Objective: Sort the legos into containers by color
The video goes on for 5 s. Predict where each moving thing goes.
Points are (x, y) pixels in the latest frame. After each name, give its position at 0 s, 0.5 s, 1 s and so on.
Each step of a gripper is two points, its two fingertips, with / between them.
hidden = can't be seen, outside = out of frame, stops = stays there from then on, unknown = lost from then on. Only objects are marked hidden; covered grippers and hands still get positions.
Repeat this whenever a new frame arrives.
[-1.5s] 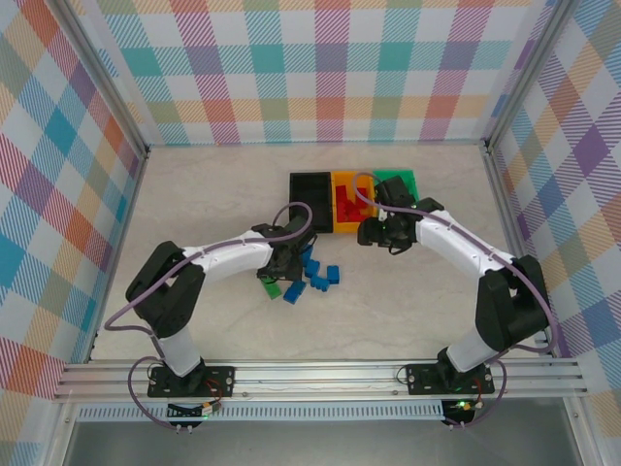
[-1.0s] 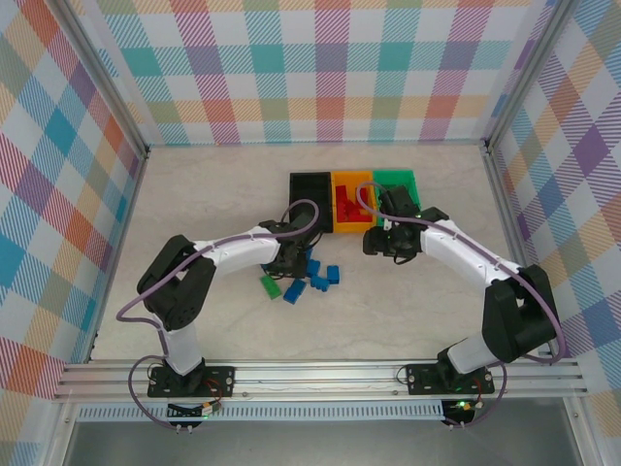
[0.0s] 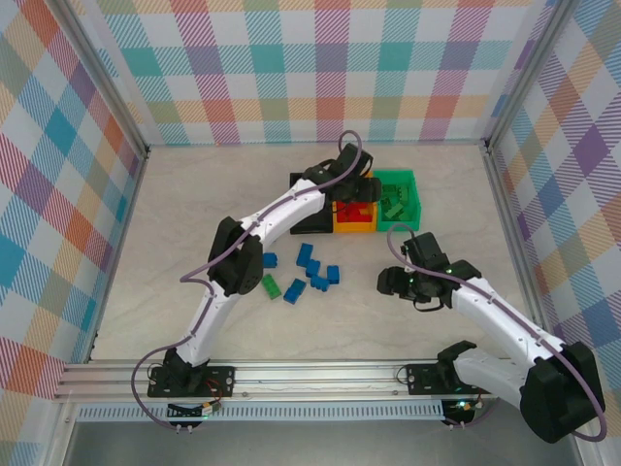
green lego brick: (271, 286) (271, 286) (271, 286) (272, 287) (285, 281) (338, 244) (390, 208) stops
robot's left gripper: (353, 191)/(373, 190) (306, 212)/(329, 211) (226, 257)/(252, 248) (195, 287)/(218, 272) (202, 287)/(226, 272) (220, 284)/(242, 270) (244, 281)/(264, 271) (278, 296)/(299, 294) (288, 296)/(303, 299) (290, 283)/(297, 285) (306, 197)/(314, 197)
robot's right gripper: (381, 285)/(401, 290) (358, 293)/(377, 294) (281, 294)/(299, 285) (260, 291)/(276, 281) (275, 285)/(283, 281) (371, 203)/(380, 205) (382, 203)/(400, 207) (354, 259)/(373, 258) (353, 267)/(372, 267) (350, 266)/(369, 266) (339, 282)/(358, 280)

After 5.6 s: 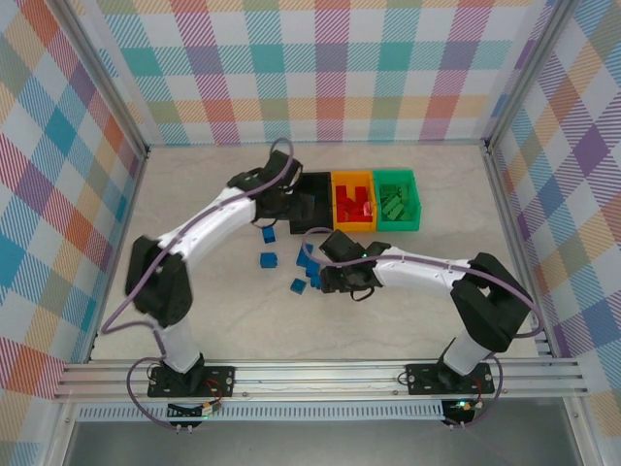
small blue lego brick: (298, 286) (298, 286) (298, 286) (298, 286) hidden hidden (302, 288) hidden hidden (312, 210) (310, 206)
blue lego brick: hidden hidden hidden (338, 262) (328, 226) (320, 197) stops
robot's left gripper: (281, 210)/(305, 211) (250, 247)/(275, 244) (246, 265)/(271, 261) (252, 263)/(276, 259) (267, 275)/(290, 273) (278, 287)/(301, 287) (292, 284)/(313, 287) (292, 284)/(301, 285) (298, 234)/(306, 235) (300, 192)/(320, 191) (277, 209)/(301, 208)
robot's right gripper: (327, 284)/(347, 282) (320, 270)/(336, 268) (334, 273)/(350, 271) (339, 274)/(348, 274) (322, 214)/(331, 213) (313, 202)/(332, 201) (346, 237)/(366, 235) (356, 250)/(376, 249) (362, 253)/(382, 253) (369, 270)/(390, 270) (343, 287)/(363, 284)

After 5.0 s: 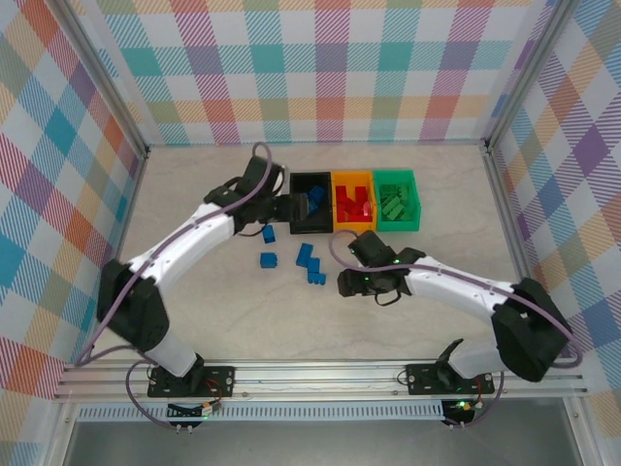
blue lego brick: (316, 279) hidden hidden hidden hidden hidden (315, 217) stops
robot's left gripper: (278, 209)/(301, 208) (257, 244)/(281, 241) (250, 257)/(274, 253) (248, 259)/(272, 255) (251, 264)/(275, 260) (253, 270)/(277, 266) (253, 268)/(279, 264) (261, 263)/(284, 262) (266, 264)/(279, 264) (283, 236)/(296, 235) (299, 208)/(313, 208)
robot's right gripper: (344, 287)/(364, 284) (311, 281)/(331, 275) (302, 282)/(322, 277) (305, 282)/(319, 279) (309, 259)/(324, 256) (305, 204)/(324, 202) (317, 226)/(337, 223) (342, 254)/(363, 252) (348, 265)/(369, 263) (348, 267)/(368, 266) (353, 270)/(374, 270)

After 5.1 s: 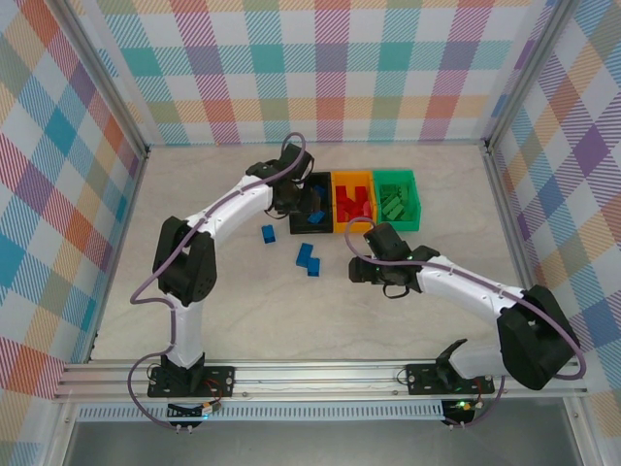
blue lego brick: (313, 267) (313, 267) hidden hidden hidden hidden hidden (304, 195) (309, 201) hidden hidden
robot's left gripper: (295, 208)/(313, 208) (281, 216)/(307, 214) (257, 259)/(282, 257) (250, 272)/(275, 268) (251, 269)/(276, 265) (254, 271)/(278, 267) (243, 274)/(268, 270) (241, 277)/(266, 273) (258, 277)/(283, 273) (284, 264)/(308, 263) (295, 258)/(315, 260)
robot's right gripper: (354, 272)/(375, 272) (349, 280)/(369, 279) (317, 286)/(337, 282) (303, 272)/(323, 269) (310, 270)/(319, 268) (306, 215)/(316, 214) (299, 173)/(310, 172) (294, 180)/(312, 179) (325, 210)/(345, 210) (359, 251)/(380, 252) (365, 256)/(387, 257)

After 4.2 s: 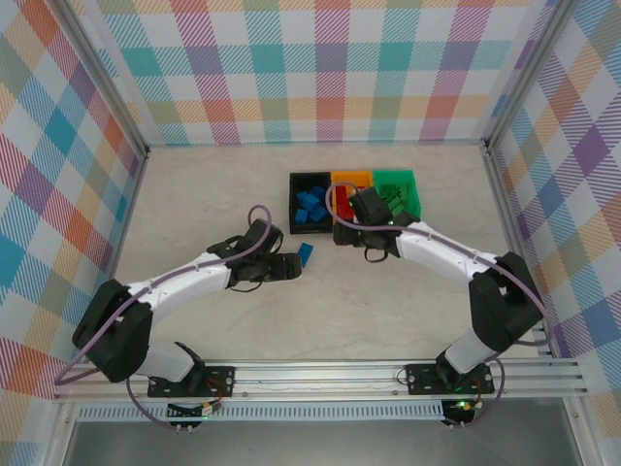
long blue lego brick: (303, 255) (303, 254) (304, 252) (305, 250) (303, 236) (301, 222) (300, 213) stops
robot's left gripper: (271, 271)/(295, 269) (291, 261)/(313, 260) (299, 258)/(312, 259) (303, 253)/(311, 253) (306, 210)/(315, 211) (296, 204)/(309, 204) (283, 205)/(307, 203) (258, 218)/(283, 217) (254, 234)/(276, 233) (259, 234)/(270, 234) (268, 215)/(277, 214)
robot's right gripper: (339, 233)/(359, 232) (362, 253)/(383, 254) (368, 257)/(389, 258) (370, 260)/(391, 261) (369, 261)/(391, 262) (379, 269)/(401, 271) (376, 273)/(398, 275) (373, 271)/(396, 273) stops

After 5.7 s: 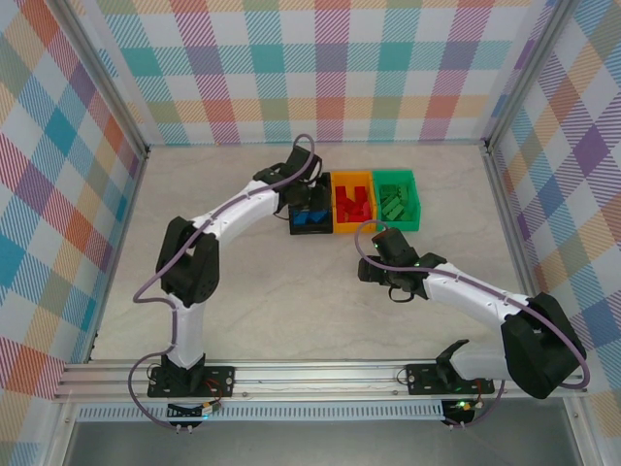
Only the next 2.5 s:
robot's left gripper: (315, 203)/(325, 203) (287, 210)/(317, 210) (213, 234)/(250, 229) (153, 279)/(186, 256) (163, 262)/(196, 247) (188, 234)/(222, 228)
robot's right gripper: (364, 269)/(386, 271) (366, 268)/(388, 270) (400, 239)/(438, 243) (440, 241)/(476, 252) (417, 232)/(452, 235) (411, 226)/(443, 225)

